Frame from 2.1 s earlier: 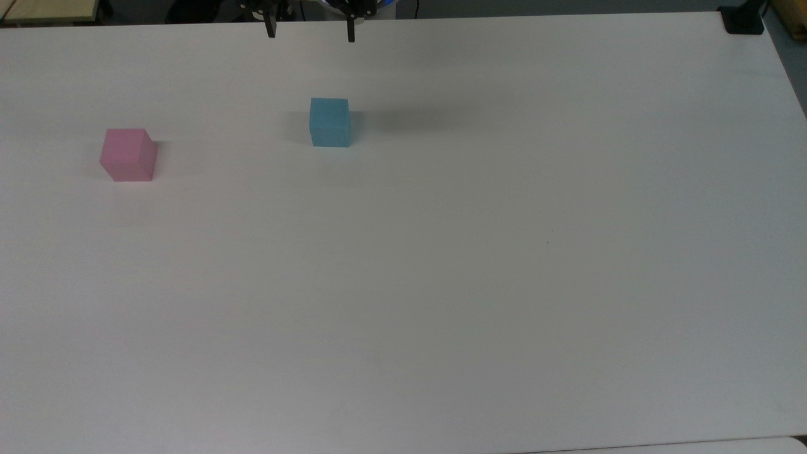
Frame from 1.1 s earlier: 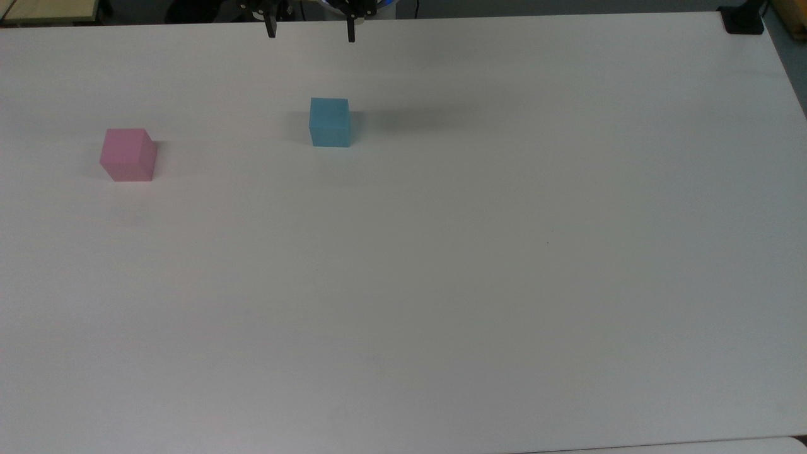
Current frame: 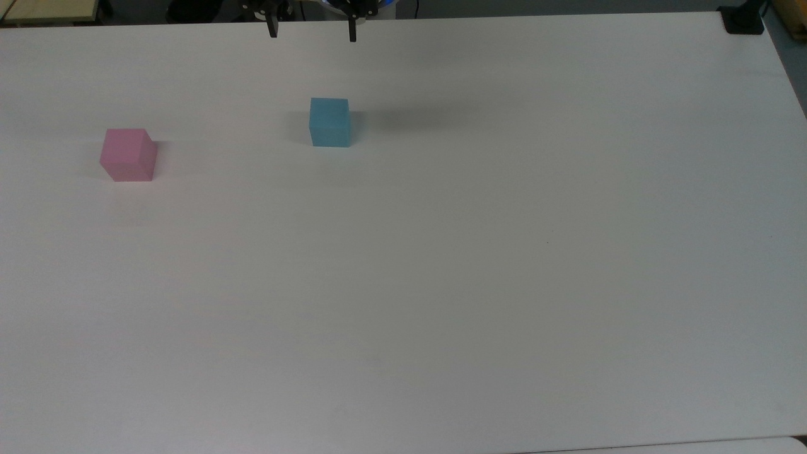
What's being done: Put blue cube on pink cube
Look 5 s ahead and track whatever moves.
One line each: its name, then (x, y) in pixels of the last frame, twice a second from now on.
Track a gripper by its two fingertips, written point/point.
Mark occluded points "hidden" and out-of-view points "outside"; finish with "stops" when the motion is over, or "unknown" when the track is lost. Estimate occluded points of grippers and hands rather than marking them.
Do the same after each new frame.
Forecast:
blue cube: (330, 122) (330, 122) (330, 122) (330, 122) (330, 122) (326, 122) (324, 118) (322, 89) (319, 60) (264, 65) (139, 93)
black robot gripper: (274, 35)/(353, 40) outside (305, 41)/(372, 42) (301, 91)/(360, 95) (296, 112)/(350, 115) (303, 125)/(346, 128) (303, 125)/(343, 127) (300, 96)/(344, 98) (294, 65)/(344, 66) (240, 70)/(290, 70) (117, 99)/(169, 101)

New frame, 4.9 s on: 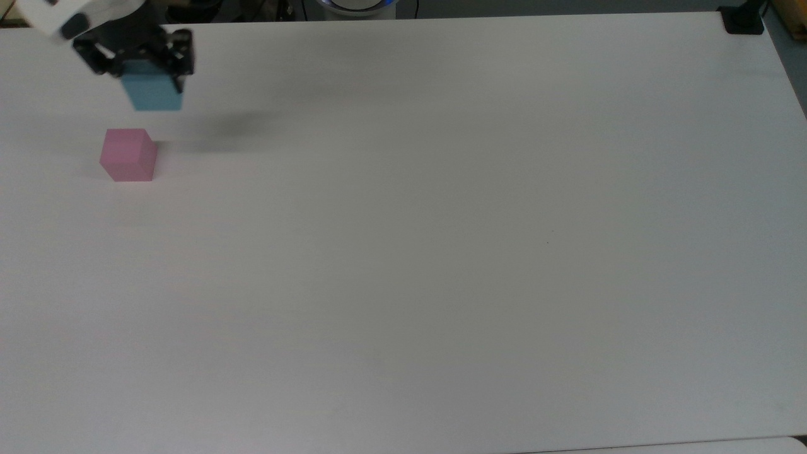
blue cube: (149, 83) (114, 116) (117, 125) (108, 126) (104, 132) (103, 133) stops
black robot gripper: (126, 90)/(179, 91) (93, 124)/(142, 126) (95, 133)/(143, 135) (85, 133)/(133, 135) (81, 138)/(130, 140) (80, 139)/(132, 141) (78, 137)/(137, 141) (74, 133)/(138, 136) (57, 108)/(125, 112) (155, 64)/(232, 68) (236, 49)/(316, 51)

